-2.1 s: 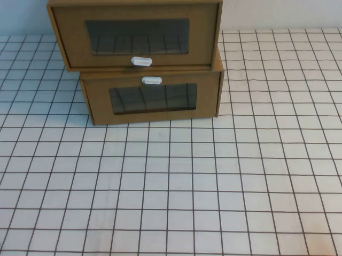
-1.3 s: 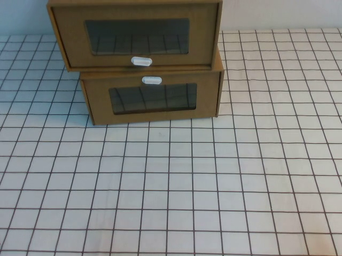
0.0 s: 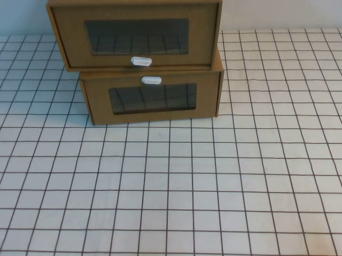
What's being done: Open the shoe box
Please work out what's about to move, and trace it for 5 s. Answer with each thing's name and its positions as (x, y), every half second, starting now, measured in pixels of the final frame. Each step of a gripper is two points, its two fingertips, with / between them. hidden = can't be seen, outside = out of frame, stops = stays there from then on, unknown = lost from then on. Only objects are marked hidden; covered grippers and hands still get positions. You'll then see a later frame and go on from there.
left gripper: outside (13, 178)/(21, 188) (43, 65)/(44, 78) outside outside outside outside outside outside outside outside
right gripper: outside outside outside outside outside outside outside (294, 108)/(294, 121) (257, 97)/(257, 109) (196, 80)/(194, 91) (146, 67)/(144, 76)

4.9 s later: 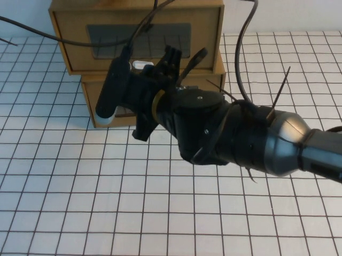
brown cardboard shoe box drawer: (138, 37) (139, 38) (139, 39) (139, 39) (139, 39) (139, 39) (139, 39) (139, 39) (139, 39) (141, 43) (144, 52)
right gripper: (146, 67)/(144, 76) (142, 67)/(141, 76) (138, 66)/(137, 75) (144, 65)/(143, 73) (146, 65)/(145, 73) (148, 62)/(145, 71) (147, 64)/(145, 72) (145, 66)/(144, 73) (143, 66)/(143, 72) (145, 72)/(145, 77) (149, 86)/(149, 92)

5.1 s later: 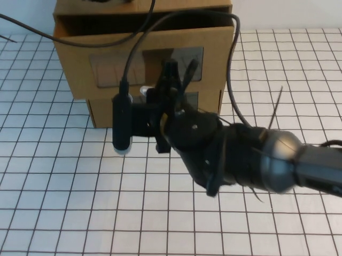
brown cardboard shoe box drawer: (144, 54) (151, 78) stops
left gripper: (97, 1)/(105, 1) (97, 1)/(105, 1) (96, 0)/(104, 0) outside outside outside (1, 199)/(5, 205) (14, 214)/(21, 219) (19, 220)/(28, 224) (19, 221)/(28, 225) (15, 224)/(23, 227)
right gripper: (150, 89)/(150, 94) (164, 135)/(164, 142) (173, 150)/(171, 161) (274, 65)/(271, 79) outside outside outside outside outside outside outside

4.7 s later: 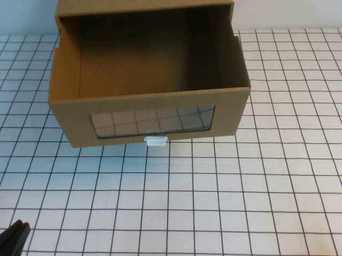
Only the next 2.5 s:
left gripper: (19, 221)/(28, 225) (13, 226)/(20, 228) (6, 231)/(13, 232) (1, 236)/(7, 236) stops

